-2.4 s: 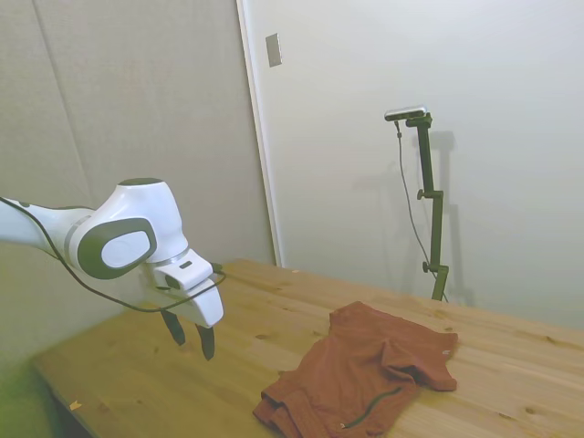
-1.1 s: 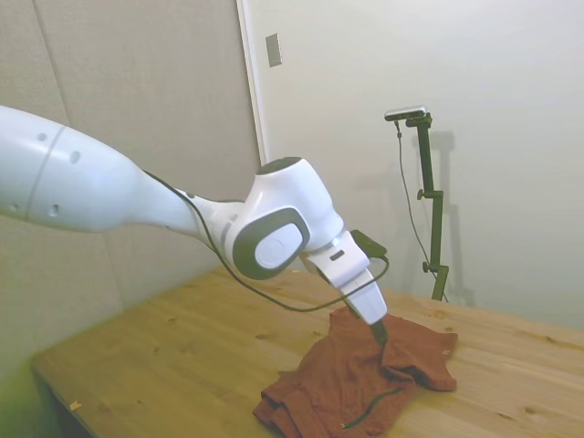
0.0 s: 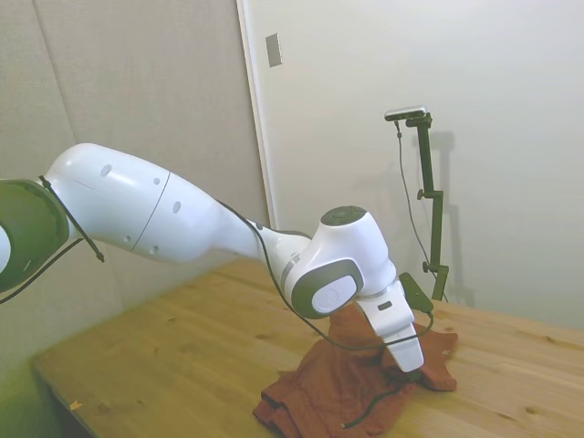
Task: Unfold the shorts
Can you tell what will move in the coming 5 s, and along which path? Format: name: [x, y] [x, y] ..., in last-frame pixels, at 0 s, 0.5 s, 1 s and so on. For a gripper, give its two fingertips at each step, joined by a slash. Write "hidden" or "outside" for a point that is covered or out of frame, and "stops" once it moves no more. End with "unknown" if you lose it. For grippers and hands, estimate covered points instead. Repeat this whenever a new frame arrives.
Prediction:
rust-brown shorts: [353, 371] [353, 371] [351, 370] [349, 363] [346, 357] stops
gripper: [418, 381]/[401, 349] [414, 374]/[404, 355] [402, 360]/[400, 356] [337, 300]/[337, 300] [294, 274]/[294, 274] [281, 275]/[281, 275] [272, 284]/[272, 284] [274, 288]/[272, 288] [277, 267]/[270, 271] [318, 276]/[296, 284] [335, 304]/[305, 307]

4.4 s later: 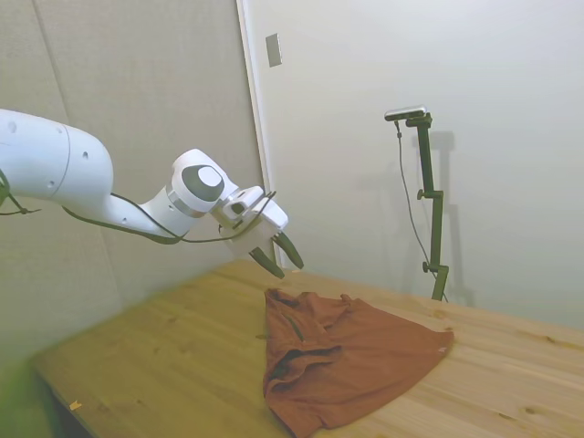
rust-brown shorts: [344, 358] [344, 358] [344, 358] [344, 358] [344, 358] [345, 358] [346, 357] [347, 357] [340, 355] [331, 352] [309, 357]
gripper: [308, 269]/[291, 277] [330, 296]/[301, 301] [340, 334]/[308, 332] [343, 344]/[310, 341] [348, 347]/[315, 344] [350, 351]/[318, 348] [346, 349]/[322, 347] [334, 343]/[326, 342] [290, 315]/[290, 315] [237, 315]/[237, 315] [206, 344]/[206, 344]

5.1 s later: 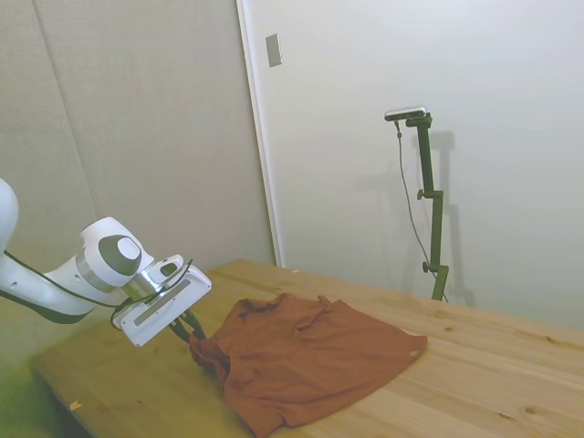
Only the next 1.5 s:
gripper: [206, 345]/[206, 345] [199, 347]/[196, 349] [192, 322]/[174, 337] [230, 305]/[199, 319]

